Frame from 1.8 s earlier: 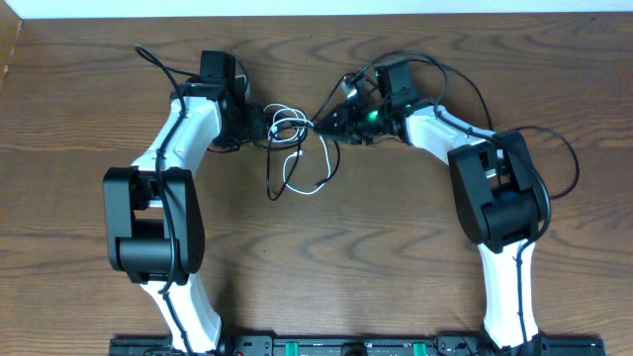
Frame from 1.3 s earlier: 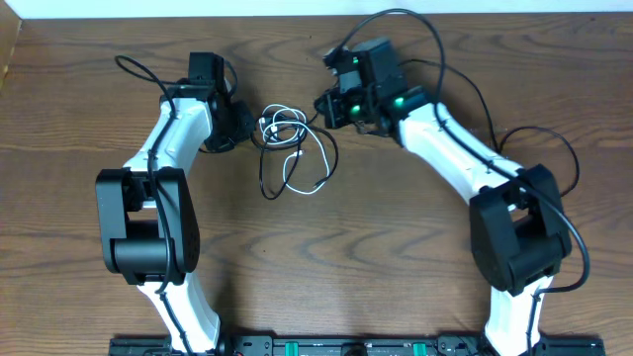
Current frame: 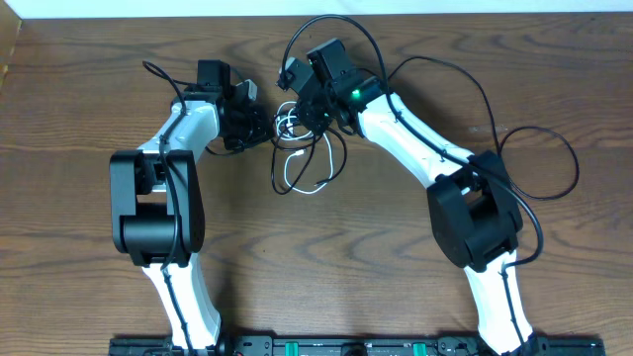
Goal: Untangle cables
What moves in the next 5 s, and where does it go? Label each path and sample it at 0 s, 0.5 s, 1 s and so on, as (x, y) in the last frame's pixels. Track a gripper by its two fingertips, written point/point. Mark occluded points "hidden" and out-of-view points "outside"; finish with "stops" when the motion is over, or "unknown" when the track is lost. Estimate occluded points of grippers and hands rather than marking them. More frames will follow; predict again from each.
white cable: (301, 143) (303, 146) (303, 146) (299, 149) (296, 153) (294, 156) stops
short black cable: (304, 151) (308, 151) (308, 151) (301, 155) (296, 161) (295, 165) (295, 165) (297, 163) (298, 161) (297, 166) (297, 167)
robot's right gripper: (299, 111)/(302, 107) (306, 122)/(310, 116) (306, 123)/(309, 115) (306, 121)/(306, 121) (299, 132)/(299, 132) (300, 133)/(301, 131) (300, 141)/(302, 135) (298, 125)/(300, 117) (306, 134)/(309, 125) (303, 145)/(306, 135) (300, 129)/(303, 119)

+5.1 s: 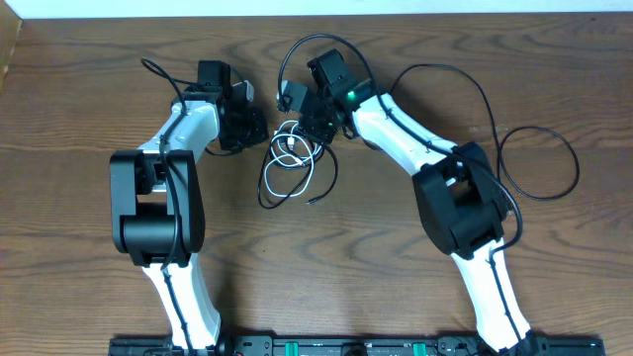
white cable: (291, 156) (292, 162) (292, 169) (291, 181) (293, 186) (296, 180) (295, 180) (295, 182) (295, 168) (297, 150) (298, 159)
short black cable: (297, 167) (296, 177) (295, 187) (294, 201) (296, 206) (299, 202) (299, 202) (299, 202) (292, 187) (284, 168) (286, 178)
long black cable: (482, 128) (481, 130) (480, 133) (479, 137) stops
robot's right gripper: (302, 128)/(306, 118) (311, 140)/(316, 129) (310, 146)/(316, 133) (306, 171)/(312, 156) (310, 148)/(311, 146) (333, 132)/(342, 128) (299, 172)/(308, 156) (293, 184)/(299, 161) (298, 173)/(298, 173) (312, 122)/(312, 122) (307, 158)/(307, 158)

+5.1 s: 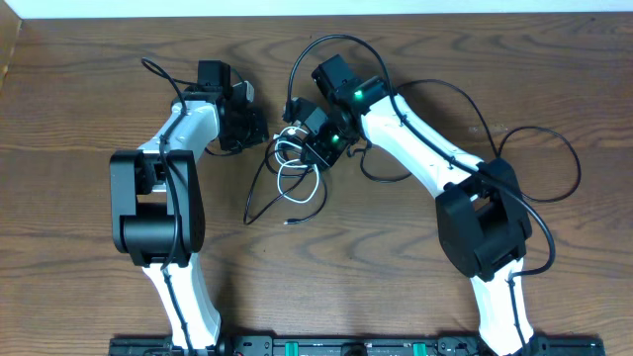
white cable: (296, 161) (295, 168) (293, 168) (293, 162) (292, 162) (289, 166) (290, 166) (291, 167) (293, 168) (290, 166) (283, 161)
short black cable: (285, 181) (284, 183) (281, 182) (277, 180) (277, 179) (277, 180) (277, 180) (280, 181) (283, 183) (279, 183) (270, 181)
robot's left gripper: (265, 135)/(267, 135) (265, 135)/(267, 135) (265, 136)/(267, 135) (265, 136)/(267, 135) (265, 136)/(267, 135) (265, 136)/(267, 135) (265, 136)/(267, 135) (265, 136)/(268, 135) (265, 136)/(268, 135) (251, 142)/(264, 136) (262, 144)/(281, 138)
robot's right gripper: (303, 162)/(303, 162) (284, 189)/(291, 178) (281, 176)/(299, 145) (320, 119)/(327, 110) (310, 152)/(318, 139) (299, 153)/(305, 138) (302, 152)/(305, 141) (305, 152)/(308, 144) (306, 147)/(306, 147) (304, 149)/(304, 149) (300, 147)/(300, 147)

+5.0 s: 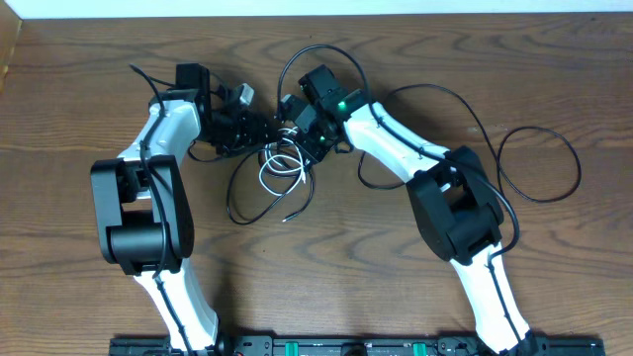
white cable: (283, 161) (283, 160) (282, 162) (281, 162) (283, 156) (282, 152) (281, 150) (278, 148) (273, 146) stops
short black cable: (270, 181) (269, 183) (267, 184) (265, 184) (268, 176) (270, 171) (269, 168) (267, 167) (265, 166) stops
long black cable: (476, 141) (475, 143) (473, 146) (472, 147) (470, 146) (470, 146) (469, 146) (466, 145) (462, 143) stops
robot's left gripper: (262, 144)/(281, 138) (265, 151)/(286, 147) (271, 152)/(280, 151) (271, 149)/(279, 148) (268, 145)/(276, 144) (260, 143)/(269, 141) (256, 143)/(268, 139) (248, 144)/(259, 138) (240, 145)/(250, 138) stops
robot's right gripper: (300, 147)/(300, 147) (297, 146)/(297, 146) (293, 147)/(293, 147) (292, 146)/(292, 146) (299, 130)/(299, 130) (324, 128)/(324, 128) (333, 125)/(333, 125) (335, 110)/(335, 110) (324, 110)/(350, 103) (292, 124)/(321, 127) (275, 131)/(298, 140)

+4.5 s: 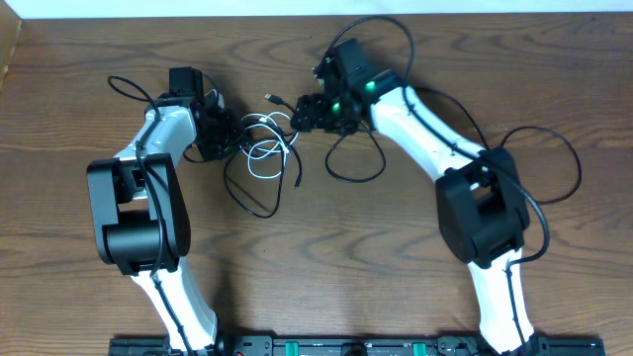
white cable: (268, 143) (269, 143) (269, 143) (270, 142) (272, 142) (274, 142) (270, 140) (260, 137) (277, 133) stops
short black cable: (262, 165) (262, 165) (263, 165) (263, 165) (264, 164) (265, 162) (269, 149) (279, 124) (288, 126) stops
long black cable: (458, 140) (461, 138) (463, 135) (466, 132) (467, 130) (468, 128) (474, 126) (484, 125) stops
robot's left gripper: (240, 145)/(250, 138) (240, 145)/(250, 138) (240, 145)/(250, 138) (240, 146)/(253, 137) (240, 146)/(253, 137) (235, 147)/(251, 136) (209, 155)/(220, 145) (175, 169)/(183, 155) (180, 173)/(194, 146) (196, 171)/(213, 143) (277, 156)/(297, 130)
robot's right gripper: (291, 126)/(318, 129) (277, 130)/(297, 138) (293, 127)/(293, 127) (288, 118)/(288, 118) (289, 119)/(289, 119) (287, 104)/(287, 104) (310, 98)/(310, 98) (347, 96)/(347, 96) (352, 99)/(352, 99) (353, 98)/(353, 98) (353, 104)/(353, 104)

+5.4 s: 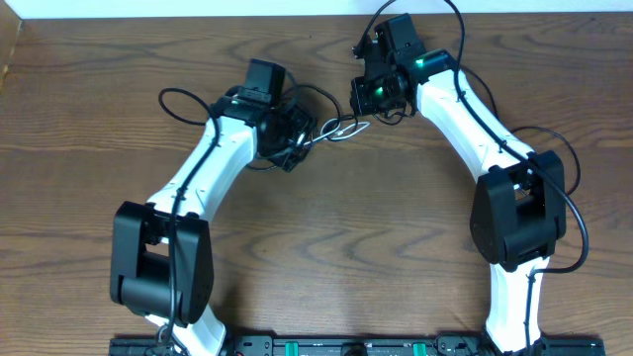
white cable: (280, 133) (280, 129) (283, 128) (309, 121) (305, 111) (299, 109) (265, 105) (260, 101) (262, 103) (203, 128) (202, 138)
short black cable: (288, 126) (288, 124) (290, 124) (301, 112) (292, 107) (285, 103) (279, 103) (279, 101) (276, 100) (270, 100) (271, 111)
long black cable: (487, 127) (485, 127) (485, 127) (485, 127) (485, 127) (486, 127) (490, 124) (501, 124) (514, 129) (519, 138) (520, 140)
robot's left gripper: (302, 154)/(318, 126) (310, 153)/(321, 128) (317, 143)/(318, 140) (312, 136)/(312, 135) (294, 113)/(295, 111) (255, 93)/(255, 92) (200, 89)/(200, 87) (189, 90)/(189, 88) stops
robot's right gripper: (352, 104)/(352, 104) (343, 107)/(343, 107) (341, 108)/(341, 108) (343, 111)/(343, 111) (361, 112)/(361, 112) (369, 110)/(369, 110) (381, 107)/(381, 107) (414, 103)/(414, 103) (452, 110)/(452, 110) (488, 117)/(488, 117) (498, 120)/(498, 120)

